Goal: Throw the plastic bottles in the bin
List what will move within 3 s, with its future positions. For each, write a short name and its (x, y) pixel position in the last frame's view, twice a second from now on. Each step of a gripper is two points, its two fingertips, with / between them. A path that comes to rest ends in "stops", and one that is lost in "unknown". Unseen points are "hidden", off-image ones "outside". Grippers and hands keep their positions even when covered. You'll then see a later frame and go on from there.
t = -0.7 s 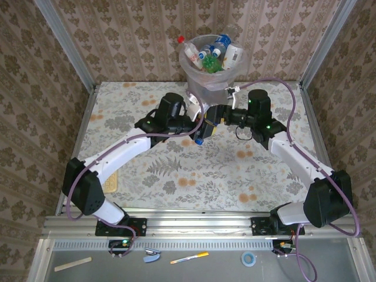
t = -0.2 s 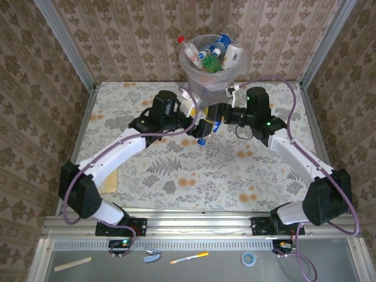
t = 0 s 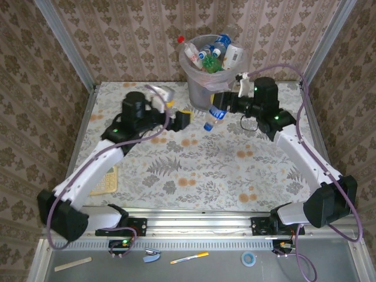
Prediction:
clear bottle with blue label and blue cap: (218, 112) (219, 56) (214, 65) stops
robot's left gripper: (175, 103)/(192, 114) (142, 104)/(162, 111) (146, 116)/(165, 118) (134, 118)/(155, 117) (107, 132)/(129, 130) (109, 137)/(130, 136) (114, 134)/(134, 134)
robot's right gripper: (212, 97)/(221, 97) (216, 33)/(235, 34) (231, 60)/(252, 62) (243, 114)/(264, 114) (253, 137)/(275, 136) (250, 134)/(271, 134) (254, 130)/(274, 131)

